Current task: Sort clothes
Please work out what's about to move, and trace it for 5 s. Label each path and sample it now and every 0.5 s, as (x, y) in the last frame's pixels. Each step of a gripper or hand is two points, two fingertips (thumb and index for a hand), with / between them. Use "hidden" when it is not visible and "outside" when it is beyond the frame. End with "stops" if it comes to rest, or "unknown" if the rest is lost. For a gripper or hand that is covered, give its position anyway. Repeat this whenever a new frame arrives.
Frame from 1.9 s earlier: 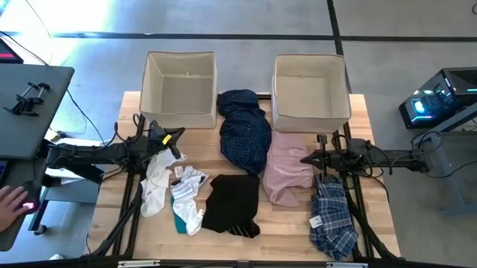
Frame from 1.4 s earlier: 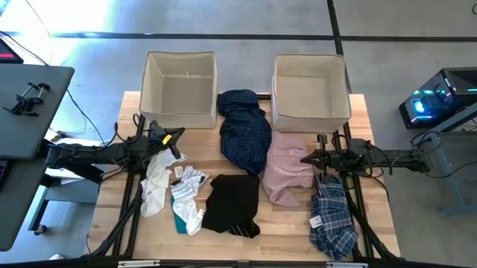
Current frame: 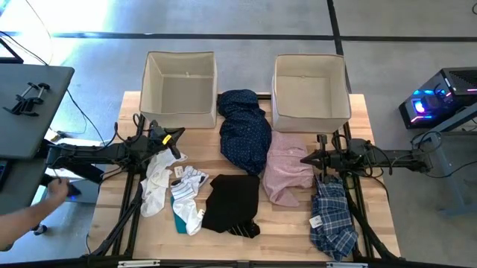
black computer mouse: (65, 188) (50, 199) (20, 199) (1, 199) stops
human hand: (57, 180)/(68, 181) (43, 182)/(52, 184) (17, 186)/(22, 192) (1, 188)/(4, 196) outside outside outside outside outside outside outside
robot's left gripper: (185, 129)/(185, 129) (185, 129)/(185, 129) (185, 129)/(185, 129) (185, 129)/(185, 129) (185, 129)/(185, 129) (186, 130)/(186, 130) (192, 139)/(192, 139) (199, 149)/(199, 149) (220, 166)/(220, 169) (231, 170)/(234, 182) (230, 183)/(232, 192)

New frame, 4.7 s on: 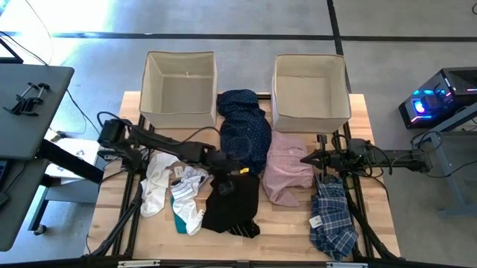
black garment: (232, 203) (231, 206) (235, 196) (244, 168) (254, 131) (237, 86) (198, 48) (193, 62) (189, 76) (188, 88) (189, 91)
robot's left gripper: (230, 174)/(234, 185) (231, 187)/(232, 192) (235, 180)/(235, 181) (236, 154)/(236, 155) (235, 112)/(235, 114) (223, 61)/(223, 62) (184, 34)/(186, 35) (166, 40)/(168, 41) (181, 55)/(183, 57) (188, 79)/(189, 80) (186, 93)/(190, 96)

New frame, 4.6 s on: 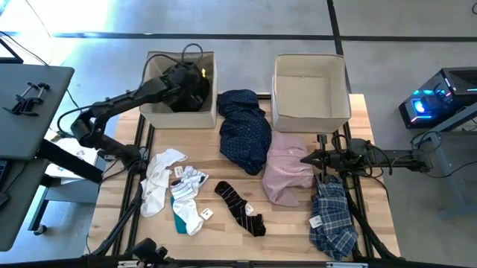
robot's left gripper: (188, 83)/(189, 85) (184, 93)/(189, 97) (177, 82)/(185, 87) (193, 89)/(197, 91) (184, 99)/(188, 101) (183, 94)/(187, 96) (181, 83)/(185, 85) (197, 89)/(200, 92) (224, 105)/(225, 109) (245, 122)/(246, 127) (253, 128)/(256, 137)

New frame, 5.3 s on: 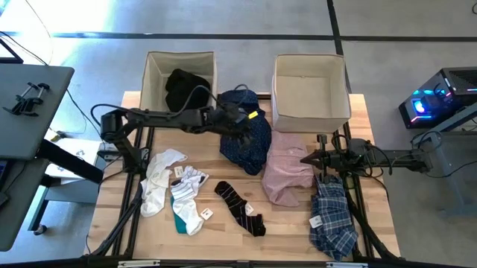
navy dotted shirt: (244, 131) (244, 131) (244, 131) (244, 132) (244, 132) (244, 132) (244, 132) (245, 133) (247, 134) (251, 130) (254, 114)
robot's left gripper: (253, 132)/(257, 141) (252, 138)/(256, 147) (249, 147)/(252, 157) (248, 149)/(250, 159) (248, 151)/(249, 156) (249, 154)/(249, 154) (251, 152)/(251, 152) (253, 144)/(253, 144) (258, 135)/(258, 135) (258, 123)/(258, 123) (257, 89)/(257, 89)

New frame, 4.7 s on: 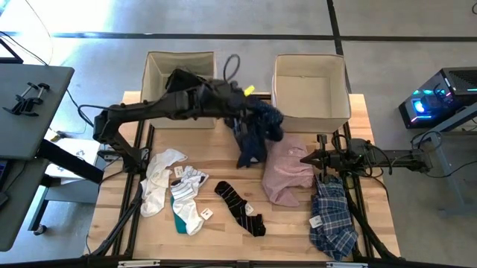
navy dotted shirt: (253, 127) (254, 106) (249, 84) (238, 60) (221, 43) (206, 44) (192, 49) (184, 66) (181, 78) (182, 86) (185, 89)
robot's left gripper: (259, 109)/(259, 109) (255, 77)/(255, 77) (248, 50)/(248, 50) (230, 13)/(230, 13) outside outside outside (156, 26)/(156, 26) (147, 46)/(147, 46) (169, 75)/(169, 75) (185, 96)/(185, 96)

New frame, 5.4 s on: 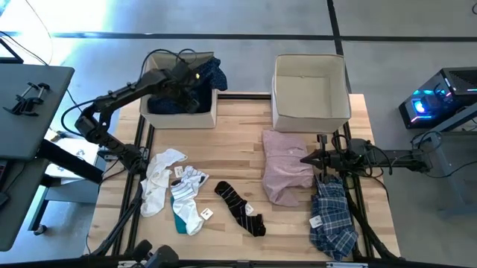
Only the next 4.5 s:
robot's left gripper: (186, 101)/(188, 102) (184, 108)/(191, 112) (177, 107)/(185, 112) (195, 88)/(200, 96) (204, 79)/(207, 86) (209, 75)/(209, 75) (181, 51)/(181, 51) (182, 93)/(182, 93) (190, 109)/(190, 109) (186, 102)/(190, 105)

